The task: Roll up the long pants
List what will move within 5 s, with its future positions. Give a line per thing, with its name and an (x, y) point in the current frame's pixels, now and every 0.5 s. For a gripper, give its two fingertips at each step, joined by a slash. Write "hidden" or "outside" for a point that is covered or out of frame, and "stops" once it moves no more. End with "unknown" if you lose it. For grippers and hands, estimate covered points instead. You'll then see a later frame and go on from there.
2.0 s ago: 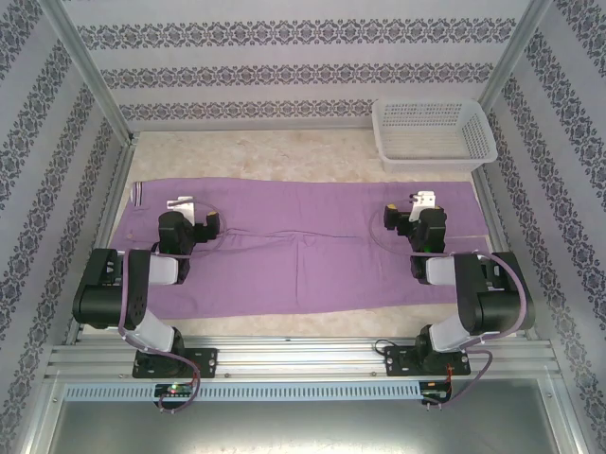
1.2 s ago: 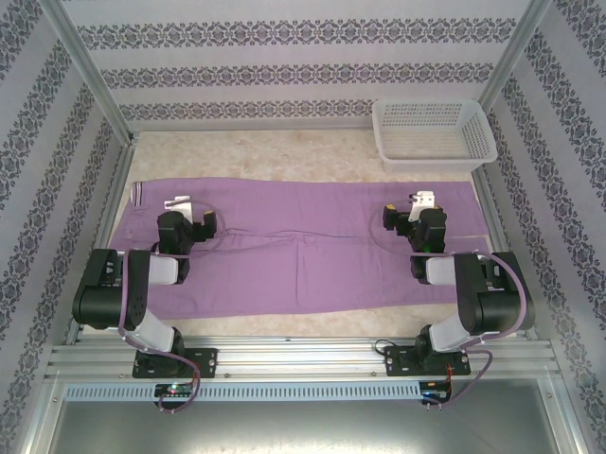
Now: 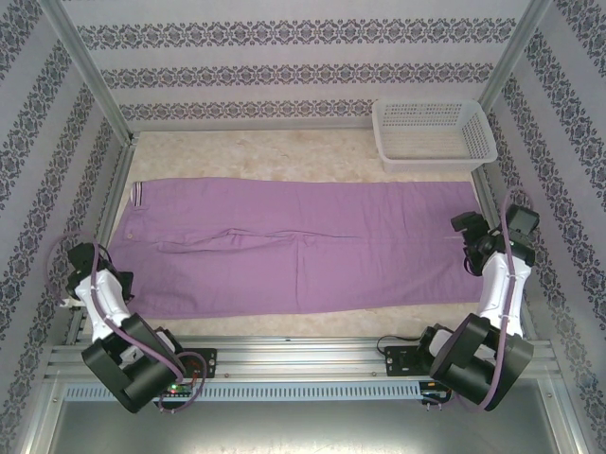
purple long pants: (294, 246) (294, 246) (293, 247) (292, 242) (291, 234) (291, 226) (290, 220) (289, 214) (289, 208) stops
robot's left gripper: (104, 337)/(110, 302) (106, 334)/(113, 301) (109, 310)/(109, 309) (110, 308)/(110, 308) (110, 302)/(110, 302) (96, 289)/(96, 288) (101, 253)/(101, 253) (105, 200)/(105, 200) (100, 200)/(104, 171) (119, 186)/(119, 186) (152, 233)/(152, 233)
robot's right gripper: (458, 221)/(469, 250) (460, 236)/(467, 266) (464, 265)/(467, 296) (454, 293)/(457, 316) (462, 302)/(462, 303) (476, 247)/(476, 248) (475, 198)/(475, 199) (465, 179)/(465, 180) (462, 151)/(482, 174) (453, 163)/(454, 163) (436, 202)/(437, 203)

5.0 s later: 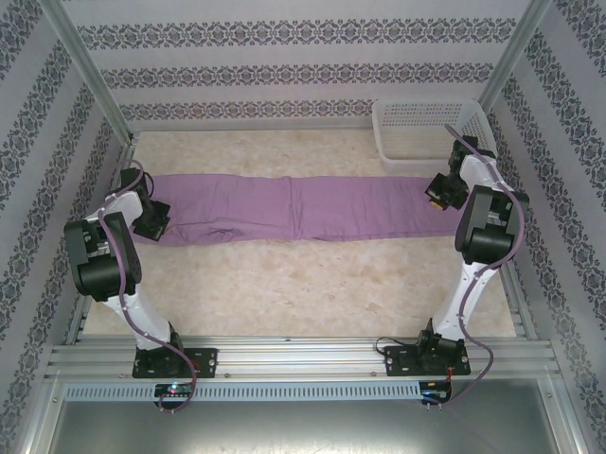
purple long pants: (289, 208) (293, 212) (296, 229) (296, 229) (299, 229) (299, 229) (302, 231) (327, 232) (298, 227) (261, 225) (244, 228)
robot's left gripper: (152, 233)/(152, 233) (150, 243)/(150, 243) (137, 268)/(143, 260) (130, 268)/(148, 238) (127, 265)/(144, 234) (124, 268)/(141, 235) (126, 267)/(142, 235) (125, 264)/(142, 231) (125, 264)/(142, 231) (122, 254)/(138, 219) (121, 250)/(136, 215)
robot's right gripper: (436, 202)/(437, 202) (440, 228)/(440, 229) (443, 243)/(457, 251) (464, 209)/(493, 228) (474, 218)/(500, 235) (469, 219)/(485, 232) (476, 226)/(476, 226) (532, 194)/(533, 195) (391, 145)/(392, 146) (252, 130)/(253, 130) (179, 160)/(180, 161)

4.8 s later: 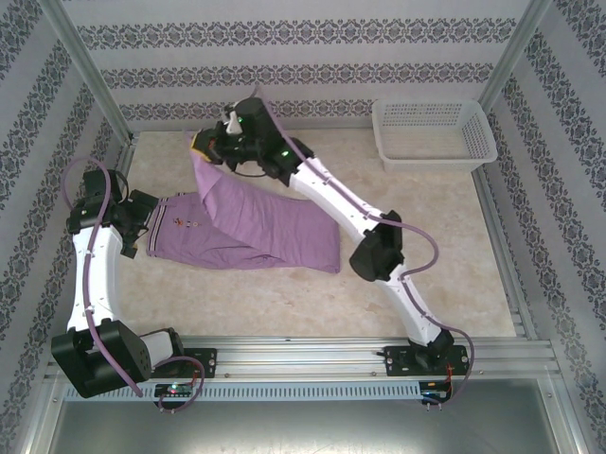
purple long pants: (242, 225) (245, 232) (245, 232) (245, 232) (246, 232) (251, 230) (256, 229) (258, 229) (274, 235) stops
robot's left gripper: (121, 250)/(136, 215) (120, 251)/(136, 215) (141, 231)/(141, 231) (208, 220)/(208, 220) (207, 229)/(208, 229) (184, 241)/(184, 241) (161, 240)/(162, 240) (231, 229)/(231, 229) (229, 221)/(230, 221) (256, 200)/(256, 200) (256, 188)/(256, 188)
robot's right gripper: (189, 141)/(189, 142) (177, 166)/(195, 186) (236, 172)/(237, 172) (296, 220)/(297, 220) (304, 232)/(305, 232) (306, 232)/(306, 232) (315, 228)/(316, 228) (317, 228)/(317, 229) (309, 260)/(309, 260) (272, 274)/(273, 274) (287, 239)/(288, 239)

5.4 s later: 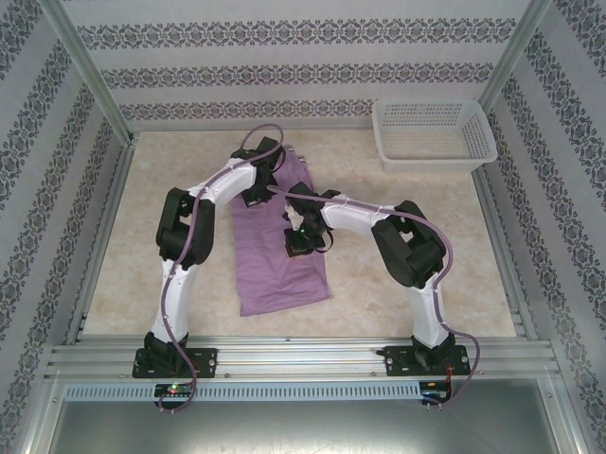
purple long pants: (277, 236) (274, 233) (272, 234) (271, 235) (276, 223) (283, 207) (287, 198) stops
robot's left gripper: (249, 196)/(249, 196) (247, 176)/(247, 176) (183, 142)/(184, 141) (185, 202)/(201, 190) (233, 244)/(233, 243) (259, 209)/(259, 209) (254, 202)/(254, 201) (243, 186)/(255, 180) (213, 203)/(216, 202) (217, 272)/(246, 252) (215, 280)/(236, 253)
robot's right gripper: (289, 254)/(289, 254) (284, 255)/(285, 255) (280, 257)/(281, 257) (276, 254)/(299, 245) (299, 263)/(299, 262) (290, 250)/(291, 250) (299, 237)/(299, 237) (316, 214)/(338, 211) (292, 251)/(315, 228) (298, 261)/(317, 236) (298, 267)/(315, 241)

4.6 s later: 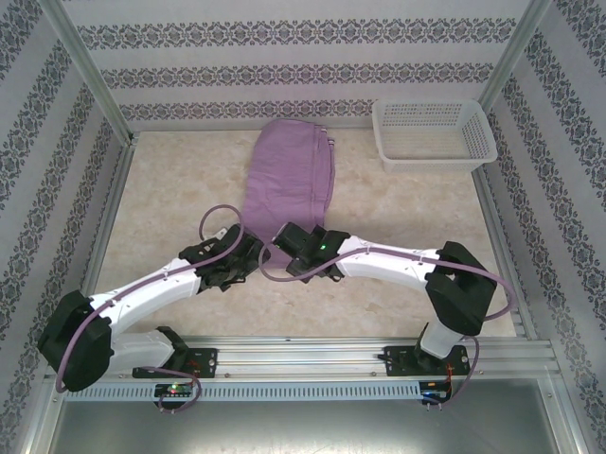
robot's left gripper: (221, 270)/(248, 249) (215, 279)/(236, 252) (216, 269)/(230, 239) (226, 256)/(233, 237) (221, 249)/(221, 249) (226, 216)/(227, 215) (222, 200)/(222, 199) (231, 204)/(232, 203) (218, 216)/(226, 199) (209, 229)/(221, 201) (198, 232)/(210, 202)
robot's right gripper: (297, 262)/(315, 237) (299, 267)/(316, 242) (297, 268)/(314, 243) (305, 265)/(321, 241) (305, 259)/(306, 259) (304, 245)/(304, 245) (310, 237)/(329, 224) (291, 246)/(309, 228) (281, 268)/(296, 246) (282, 259)/(293, 235) (276, 241)/(281, 228)

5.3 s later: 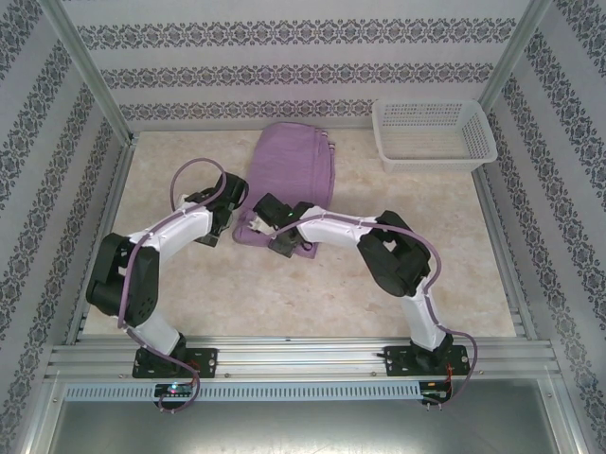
robot's left gripper: (192, 231)/(203, 200) (197, 231)/(208, 199) (212, 217)/(223, 185) (229, 233)/(243, 203) (234, 215)/(240, 205) (220, 213)/(220, 213) (220, 214)/(220, 213) (215, 218)/(218, 210) (203, 221)/(215, 189) (214, 227)/(226, 196) (228, 203)/(229, 202)
robot's right gripper: (282, 237)/(282, 236) (269, 215)/(270, 215) (268, 237)/(268, 236) (274, 229)/(275, 229) (274, 232)/(275, 232) (278, 236)/(296, 227) (275, 254)/(291, 232) (277, 239)/(278, 237) (290, 231)/(291, 230) (274, 230)/(275, 230) (281, 243)/(285, 242)

